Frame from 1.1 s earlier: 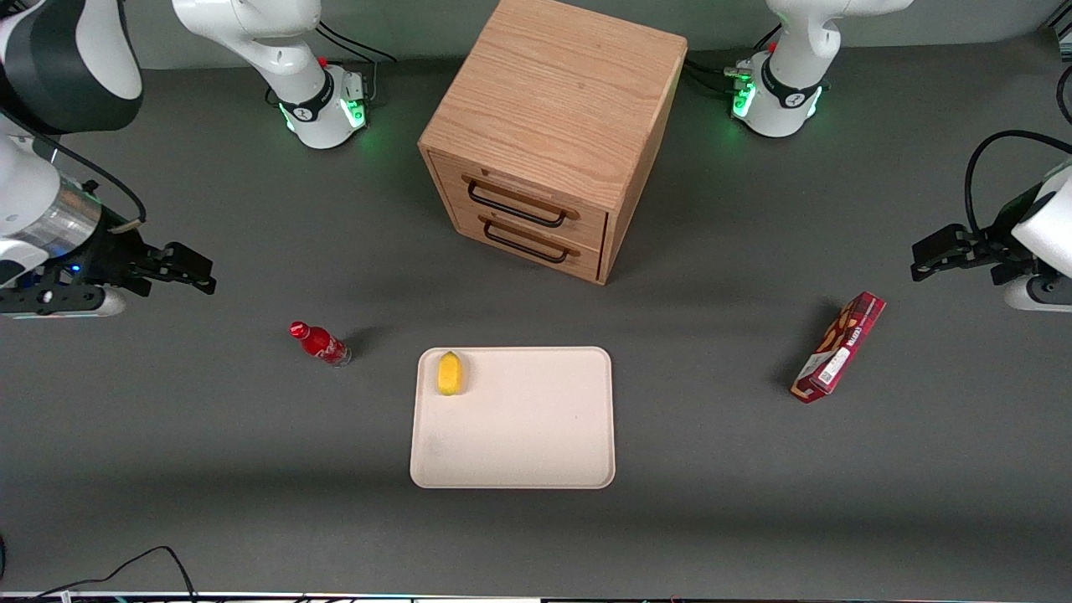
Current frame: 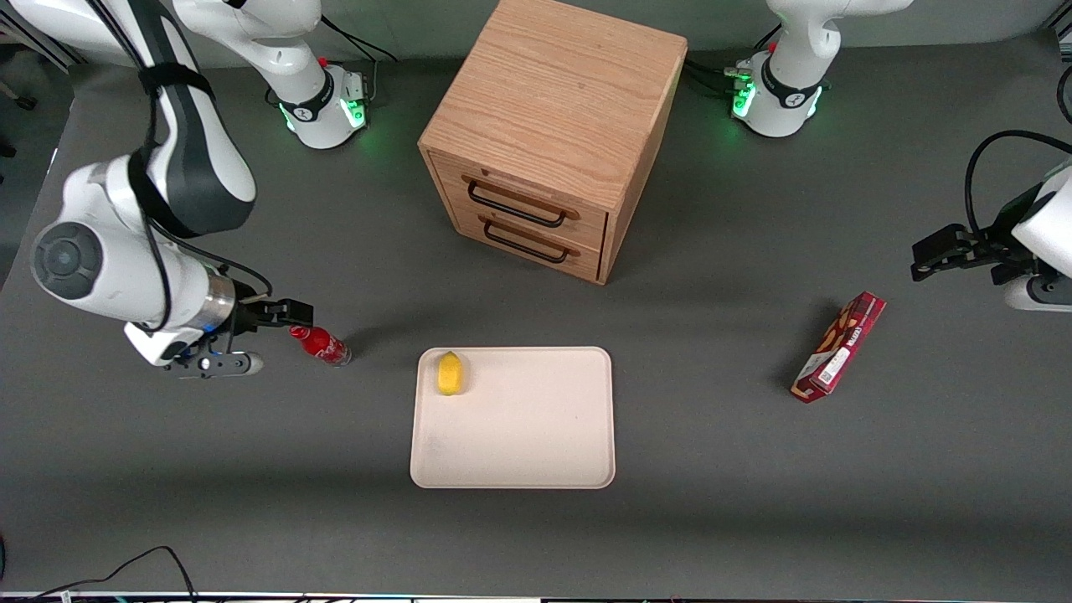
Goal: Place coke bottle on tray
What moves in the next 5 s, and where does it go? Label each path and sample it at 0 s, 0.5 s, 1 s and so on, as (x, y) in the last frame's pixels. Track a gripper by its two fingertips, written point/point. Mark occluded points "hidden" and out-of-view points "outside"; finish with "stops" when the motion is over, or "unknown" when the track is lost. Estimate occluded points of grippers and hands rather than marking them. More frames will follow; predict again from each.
red coke bottle: (322, 345) (322, 345) (322, 345) (322, 345) (306, 333) (267, 309) (226, 299) (355, 377) (415, 427) (424, 441) (425, 442)
gripper: (258, 326)/(309, 323) (276, 336)/(322, 331) (275, 334)/(309, 329) (280, 337)/(309, 333) (288, 337)/(303, 335) (226, 299)/(245, 297) (167, 289)/(189, 287) (328, 377)/(347, 379) (384, 420)/(401, 423) (393, 432)/(409, 434) (391, 437)/(412, 442)

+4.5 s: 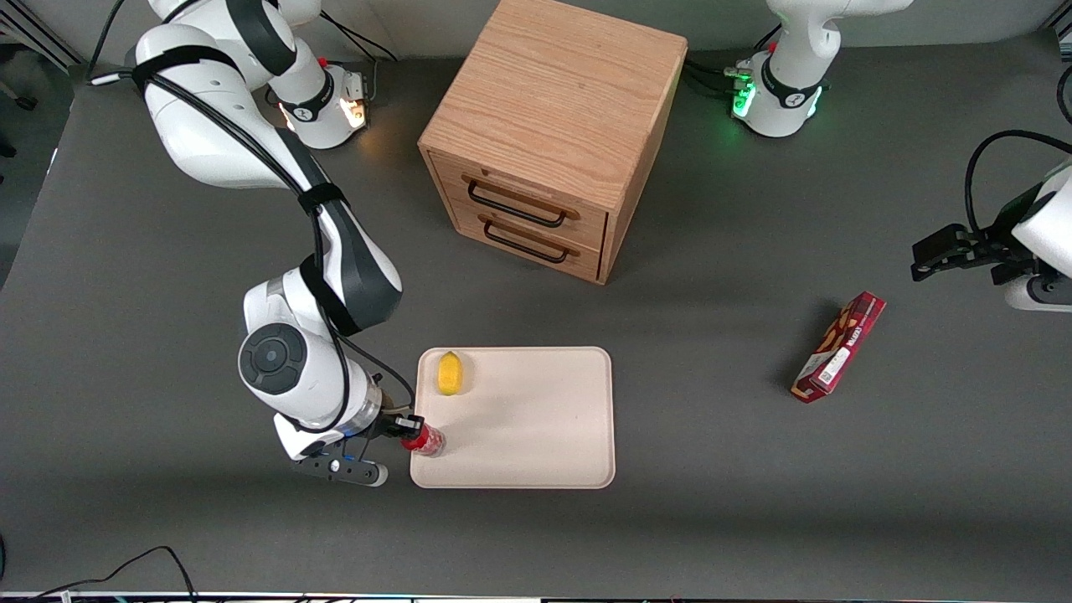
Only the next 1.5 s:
gripper: (393, 431)/(409, 434) (392, 437)/(412, 441) (347, 410)/(399, 420) (220, 310)/(279, 309)

